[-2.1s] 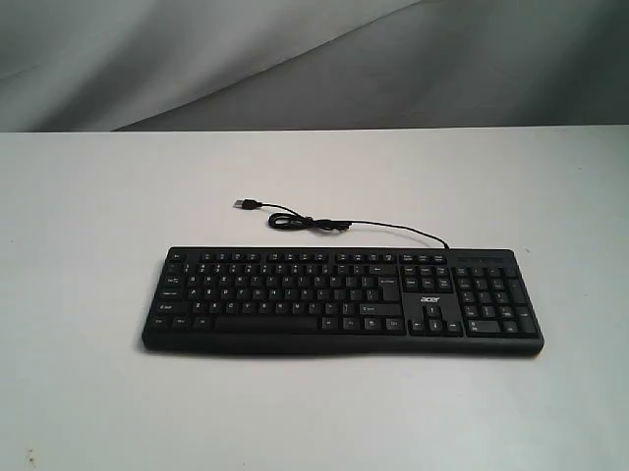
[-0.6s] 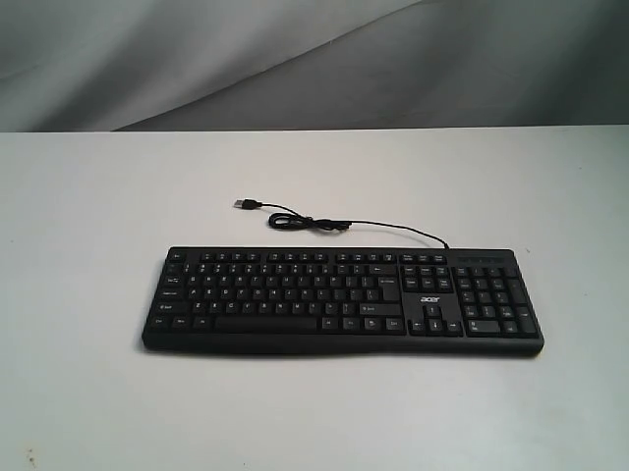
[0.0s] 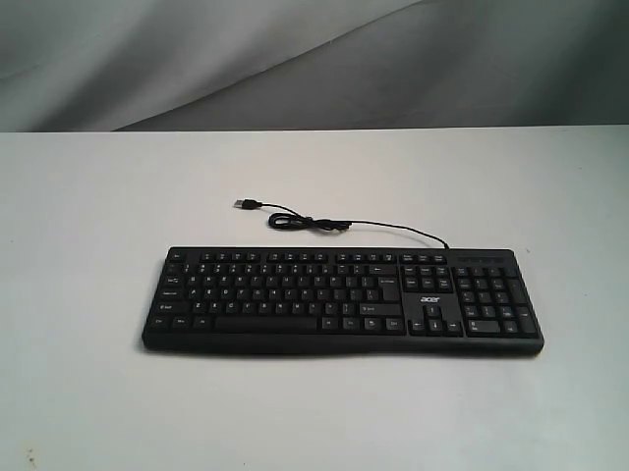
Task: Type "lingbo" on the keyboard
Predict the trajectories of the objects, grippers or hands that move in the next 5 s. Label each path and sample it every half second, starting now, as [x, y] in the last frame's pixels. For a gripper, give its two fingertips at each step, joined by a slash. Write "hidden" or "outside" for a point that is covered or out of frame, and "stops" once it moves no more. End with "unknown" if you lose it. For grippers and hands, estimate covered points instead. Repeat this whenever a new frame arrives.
robot's right gripper: outside [517, 270]/[517, 270] [359, 230]/[359, 230] [312, 267]/[312, 267] [315, 278]/[315, 278] [316, 286]/[316, 286] [316, 287]/[316, 287] [315, 291]/[315, 291] [310, 265]/[310, 265] [297, 264]/[297, 264] [296, 277]/[296, 277]

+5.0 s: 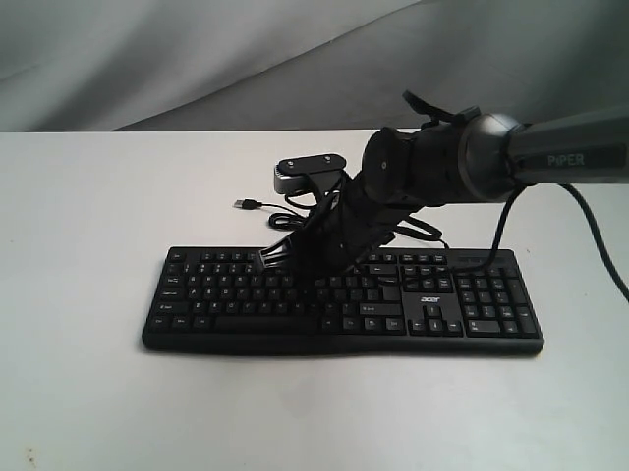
robot's right gripper: [296, 277]/[296, 277] [294, 271]/[294, 271] [295, 279]/[295, 279] [292, 266]/[292, 266] [265, 295]/[265, 295] [268, 295]/[268, 295] [270, 299]/[270, 299] [270, 302]/[270, 302] [271, 302]/[271, 302] [271, 305]/[271, 305] [256, 278]/[256, 278]

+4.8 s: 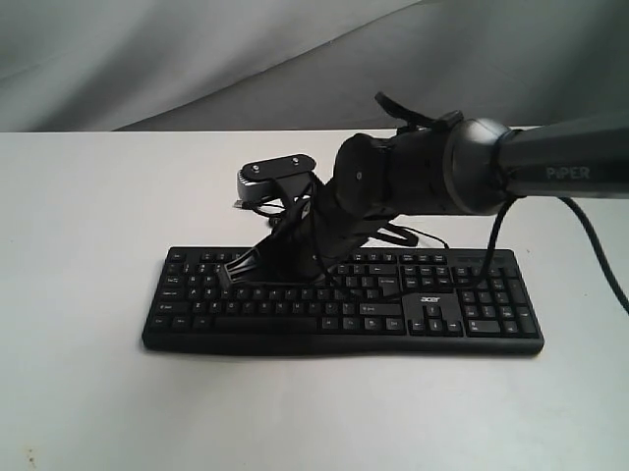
robot's right gripper: [266, 284]/[266, 284] [246, 287]/[246, 287] [247, 290]/[247, 290] [247, 291]/[247, 291] [246, 282]/[246, 282] [258, 296]/[258, 296] [251, 288]/[251, 288] [253, 296]/[253, 296] [253, 301]/[253, 301] [255, 307]/[255, 307] [262, 267]/[262, 267]

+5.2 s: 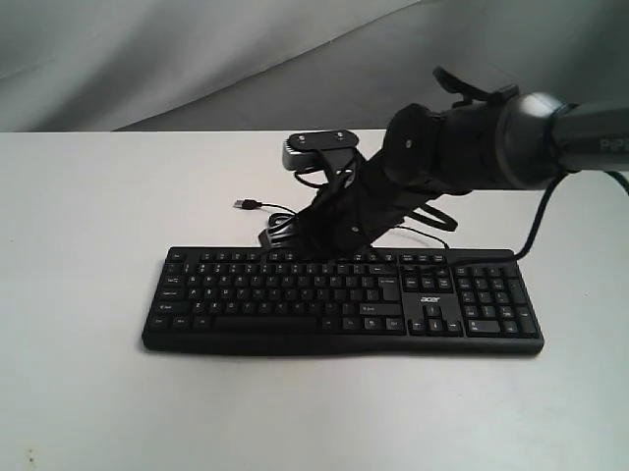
robot's right gripper: [299, 257]/[299, 257] [311, 269]/[311, 269] [311, 274]/[311, 274] [311, 272]/[311, 272] [312, 272]/[312, 272] [309, 267]/[309, 267] [305, 266]/[305, 266] [321, 263]/[321, 263] [335, 229]/[335, 229] [392, 104]/[392, 104] [593, 76]/[593, 76]

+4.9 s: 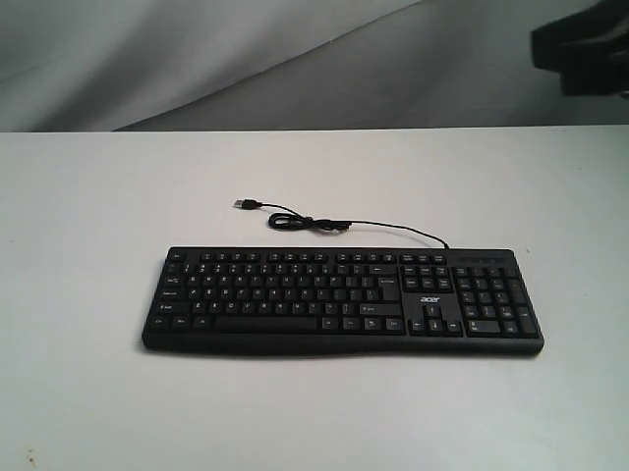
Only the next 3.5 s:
robot's right gripper: [546, 44]/[546, 44] outside outside outside outside stops

